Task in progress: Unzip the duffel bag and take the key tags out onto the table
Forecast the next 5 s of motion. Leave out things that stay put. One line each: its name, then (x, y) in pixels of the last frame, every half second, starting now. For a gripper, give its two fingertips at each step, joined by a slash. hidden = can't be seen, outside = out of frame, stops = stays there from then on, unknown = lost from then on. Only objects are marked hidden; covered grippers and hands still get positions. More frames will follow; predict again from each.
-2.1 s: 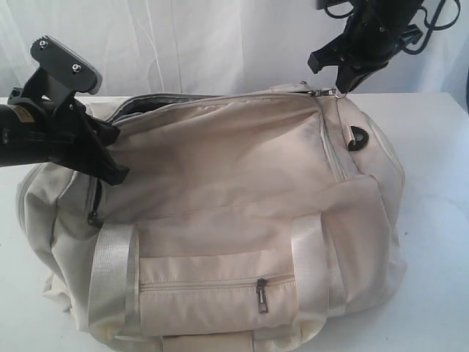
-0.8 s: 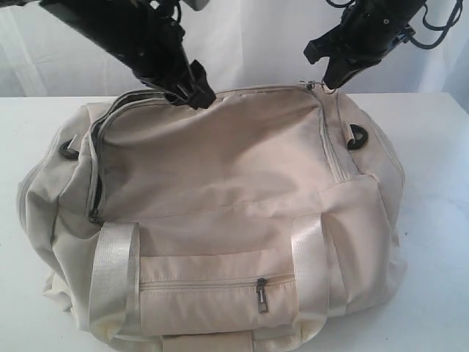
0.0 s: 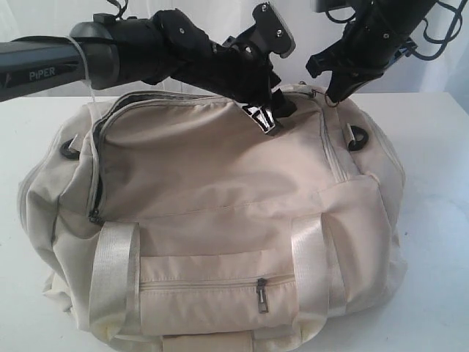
robot's left gripper: (276, 83)/(297, 109) (286, 94)/(289, 97) (269, 77)/(272, 80) (259, 81)/(262, 84) (257, 79)/(260, 81) (259, 78)/(262, 81) (256, 79)/(259, 81) (253, 84)/(256, 86) (259, 77)/(261, 80) (258, 66)/(261, 68) (260, 65)/(263, 68)
robot's right gripper: (331, 100)/(332, 99) (330, 98)/(331, 97) (324, 95)/(324, 95) (337, 97)/(338, 97) (342, 99)/(343, 99) (348, 107)/(349, 107) (351, 106)/(352, 106) (344, 113)/(345, 113) (325, 111)/(326, 111) (314, 130)/(315, 130) (328, 128)/(329, 128)

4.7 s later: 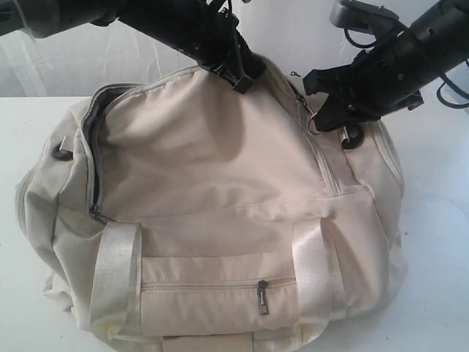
robot's left gripper: (257, 64)/(260, 67) (263, 66)/(266, 69) (263, 78)/(266, 80) (266, 61)/(269, 63) (267, 61)/(270, 63) (258, 65)/(262, 66) (253, 75)/(258, 77) (242, 92)/(258, 103) (246, 87)/(247, 88) (270, 259)/(272, 263) outside
robot's right gripper: (318, 129)/(319, 129) (331, 129)/(332, 129) (313, 116)/(314, 116) (304, 137)/(305, 137) (324, 172)/(325, 172) (357, 227)/(358, 227) (338, 228)/(380, 220) (333, 225)/(385, 216) (338, 236)/(392, 228) (437, 157)/outside (439, 168)/outside

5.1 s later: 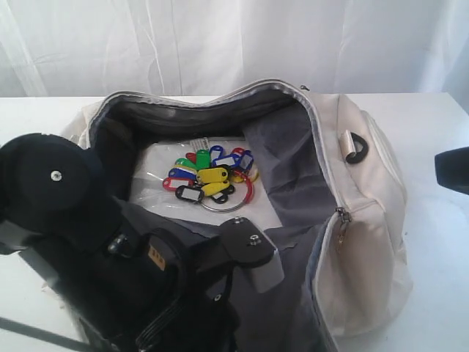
beige duffel bag: (215, 216) (215, 216) (215, 216) (215, 216) (215, 216) (215, 216) (215, 216) (215, 216) (251, 215) (278, 210) (276, 210)
ring of colourful key tags: (212, 177) (212, 177) (212, 177) (212, 177) (212, 177) (212, 177) (212, 177) (212, 177) (226, 171) (248, 162) (248, 162)
robot's left gripper: outside outside outside (173, 339)/(175, 343) (165, 349)/outside (66, 214)/(69, 218) outside (62, 255)/(64, 256) (157, 248)/(159, 248) (192, 232)/(194, 232) (108, 228)/(111, 229)
robot's right gripper: (439, 172)/outside (425, 181)/outside (336, 164)/(349, 161) (324, 318)/(324, 318) (384, 322)/(384, 322) (381, 210)/(381, 210) (438, 186)/(439, 186) (443, 194)/(443, 194) (439, 195)/(440, 195) stops

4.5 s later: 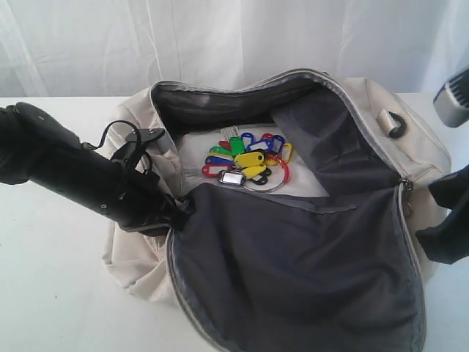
ring of colourful key tags: (248, 162) (248, 162) (248, 162) (248, 162) (248, 162) (250, 163) (239, 140) (188, 109) (71, 119) (39, 207) (71, 239)
robot's left gripper: (192, 232)/(194, 232) (108, 228)/(111, 229) (238, 140)/(240, 141) (274, 171)/(292, 185) (275, 179)/(301, 196) (277, 185)/(284, 189) (266, 139)/(273, 144) (202, 97)/(209, 103) (74, 115)/(82, 122) (48, 210)/(56, 216) (89, 238)/(98, 242)
robot's right gripper: (440, 194)/(440, 194) (439, 194)/(440, 194) (444, 193)/(444, 193) outside outside outside outside outside outside outside (467, 183)/(467, 183)

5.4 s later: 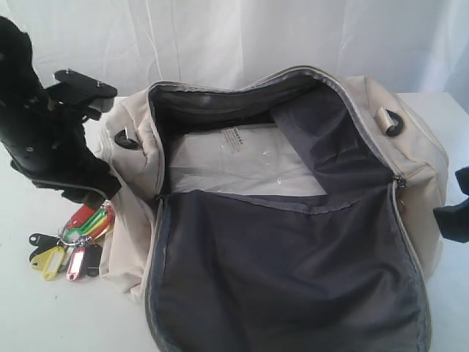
robot's left gripper: (60, 184)/(105, 200) outside/(3, 180) outside outside outside outside outside outside outside outside outside
robot's right gripper: (466, 182)/(466, 182) (462, 177)/(462, 177) (461, 176)/(461, 176) stops

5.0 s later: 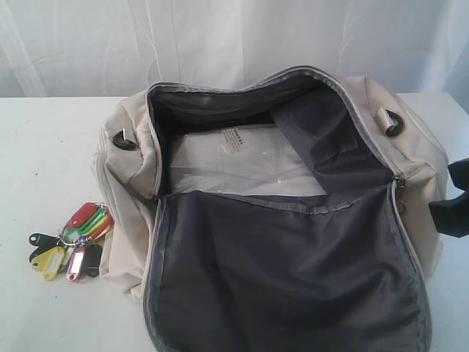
robot's right gripper: (458, 175)/(458, 175) (458, 175)/(458, 175) (458, 175)/(458, 175) outside outside outside outside outside stops

